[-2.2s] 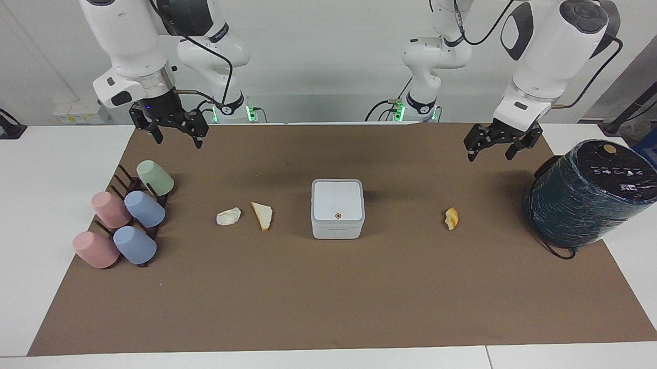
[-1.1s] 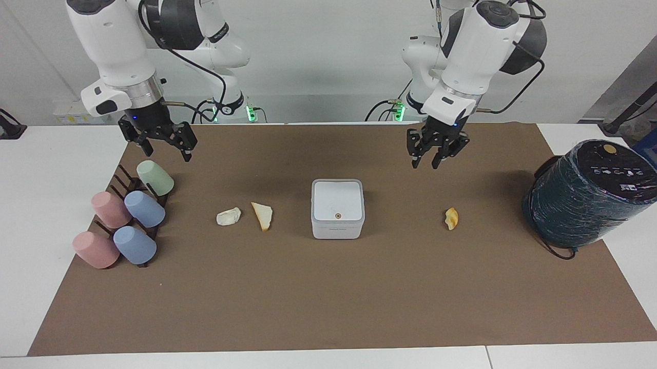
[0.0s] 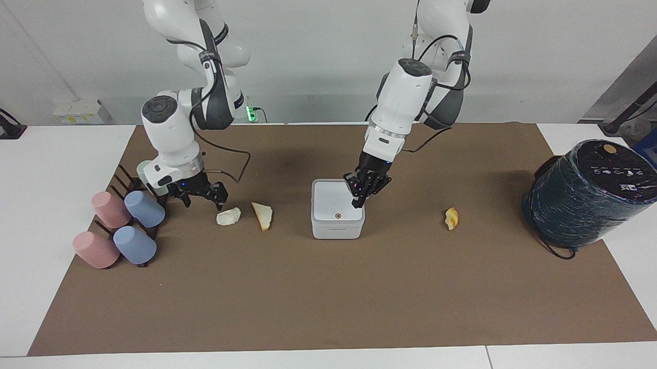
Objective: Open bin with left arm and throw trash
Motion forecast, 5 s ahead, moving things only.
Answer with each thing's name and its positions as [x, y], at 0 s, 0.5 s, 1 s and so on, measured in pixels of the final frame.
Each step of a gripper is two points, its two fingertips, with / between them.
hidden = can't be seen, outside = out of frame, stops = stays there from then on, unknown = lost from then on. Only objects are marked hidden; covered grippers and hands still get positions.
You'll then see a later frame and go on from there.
white crumpled scrap: [228, 216] [228, 216] [226, 215] [221, 217] [252, 206] [298, 199] [330, 205] [337, 211] stops
yellow food scrap: [452, 218] [452, 218] [452, 218] [452, 218] [452, 218] [452, 218] [452, 218] [451, 219] [450, 220] [442, 219] [408, 213]
robot's left gripper: [355, 208]/[358, 207] [346, 210]/[349, 210] [338, 218]/[341, 217] [343, 215]/[347, 214] [397, 211]/[402, 210] [434, 213]/[444, 214] [445, 218]/[467, 221] [440, 222]/[456, 226] [447, 226]/[449, 227] [414, 220]/[416, 220] [362, 203]/[365, 203]
robot's right gripper: [190, 205]/[219, 208] [203, 214]/[230, 216] [218, 215]/[228, 217] [218, 220]/[219, 221] [233, 213]/[234, 213] [292, 202]/[292, 202] [327, 207]/[328, 207] [317, 199]/[335, 209] [269, 206]/[296, 214] [255, 214]/[284, 216] [248, 223]/[276, 222]

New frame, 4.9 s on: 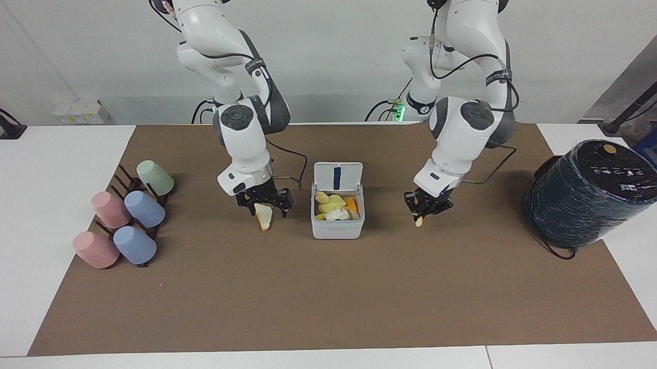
triangular bread piece: [263, 215] [262, 218] [259, 220] [253, 220] [259, 217] [289, 209] [323, 201] [330, 201] stops
yellow food scrap: [421, 216] [359, 199] [339, 202] [339, 207] [341, 209] [343, 209] [345, 210] stops
robot's left gripper: [372, 206]/[374, 206] [344, 198]/[349, 198] [335, 196]/[362, 196] [337, 193]/[368, 193] [370, 191]/[401, 188] [447, 184]/[480, 182] [473, 157]/[508, 154] [473, 157]/[507, 154] [470, 161]/[505, 158] stops
robot's right gripper: [248, 221]/[276, 221] [256, 226]/[270, 226] [260, 227]/[264, 227] [252, 224]/[255, 224] [270, 220]/[273, 220] [315, 206]/[318, 206] [330, 204]/[337, 205] [315, 201]/[344, 206] [266, 200]/[298, 204] [209, 185]/[242, 189] [179, 178]/[213, 185]

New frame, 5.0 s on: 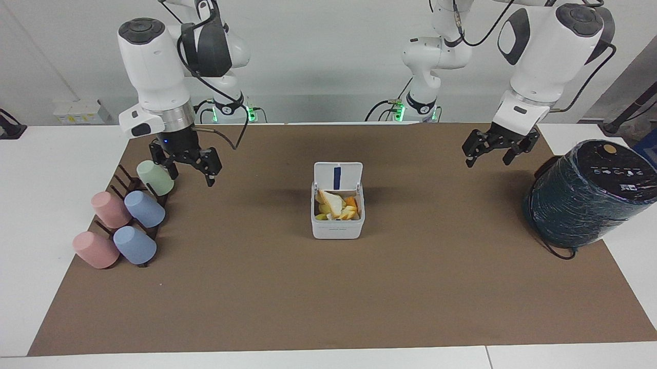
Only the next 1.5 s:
robot's right gripper: [177, 178]/[211, 185] [151, 171]/[185, 179] [154, 152]/[187, 159] [154, 151]/[188, 154]

